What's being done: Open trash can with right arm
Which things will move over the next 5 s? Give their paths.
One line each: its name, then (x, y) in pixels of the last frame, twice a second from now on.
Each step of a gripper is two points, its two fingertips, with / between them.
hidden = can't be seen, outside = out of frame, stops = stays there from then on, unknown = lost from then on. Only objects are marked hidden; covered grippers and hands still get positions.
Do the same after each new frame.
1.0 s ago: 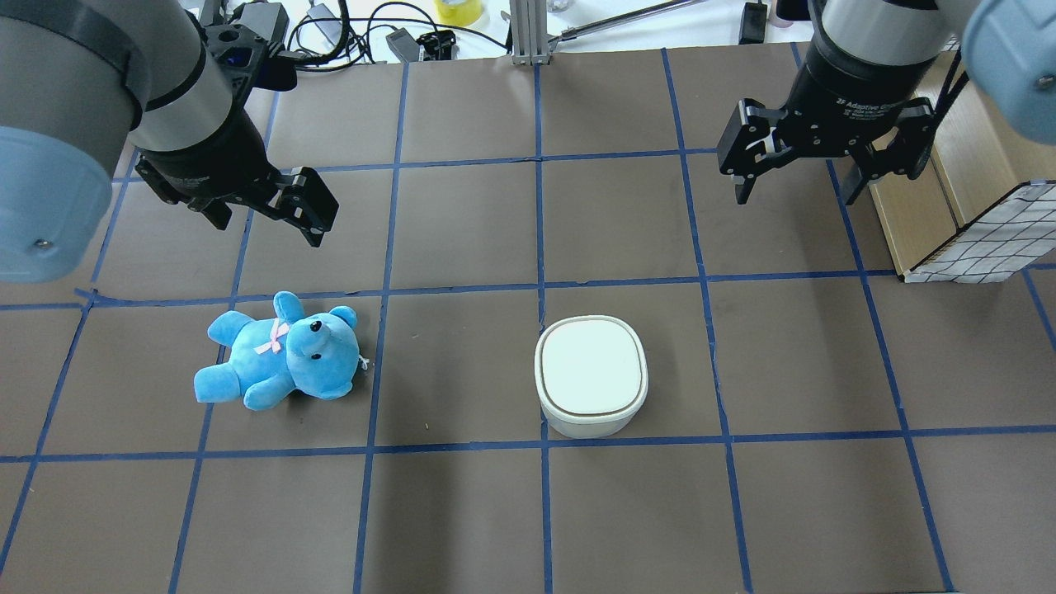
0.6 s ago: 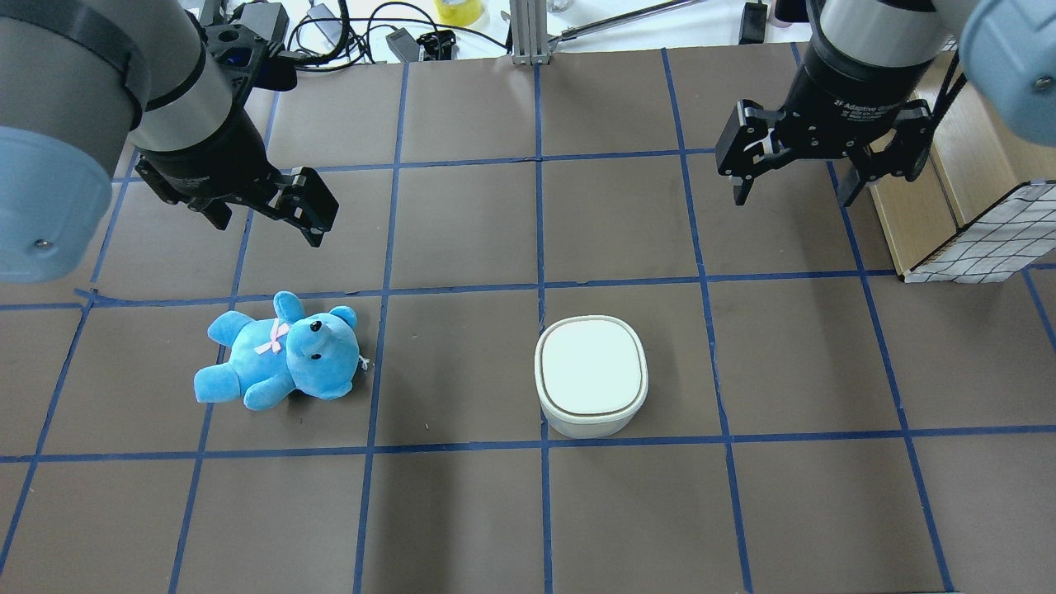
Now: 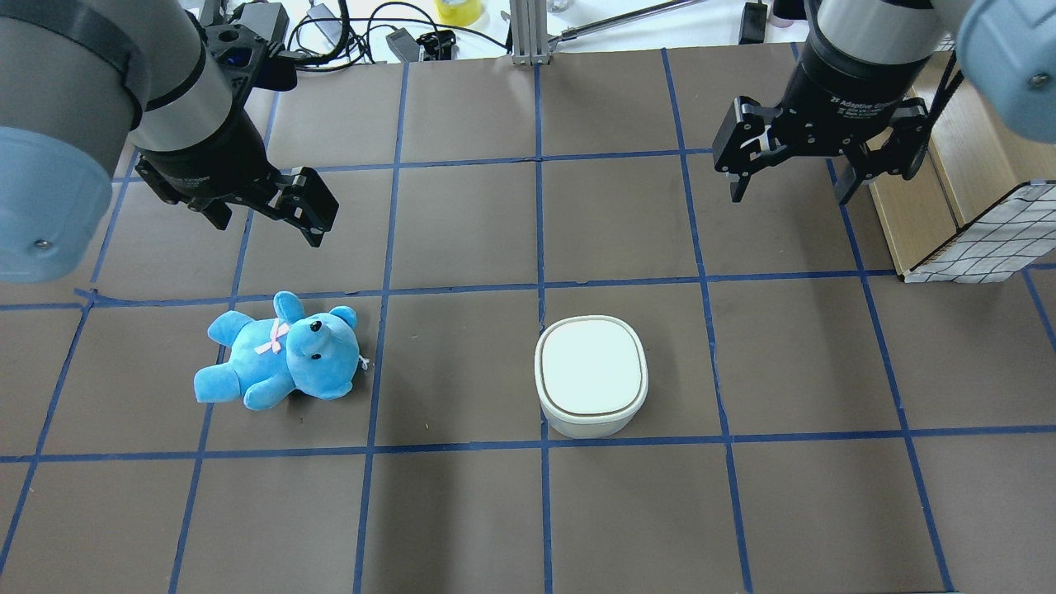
robot's right gripper: (740, 194)/(837, 197) (738, 200)/(835, 201) (737, 201)/(833, 202) (732, 211)/(822, 213) (725, 252)/(751, 252) (688, 303)/(688, 303) (651, 330)/(651, 330) (644, 351)/(644, 351) (637, 356)/(638, 356) stops

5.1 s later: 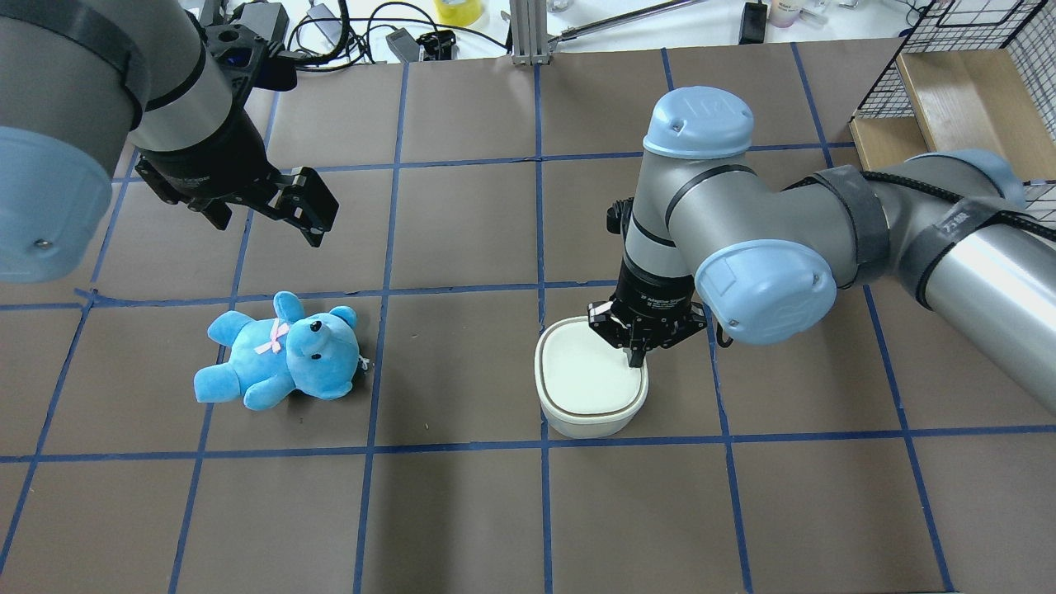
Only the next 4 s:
robot's right gripper: (637, 360)/(637, 360) (637, 361)/(637, 361) (636, 357)/(636, 357) (629, 325)/(633, 325) (633, 265)/(700, 268) (702, 224)/(787, 227) (755, 193)/(850, 191) (742, 194)/(838, 198) (742, 194)/(837, 198)

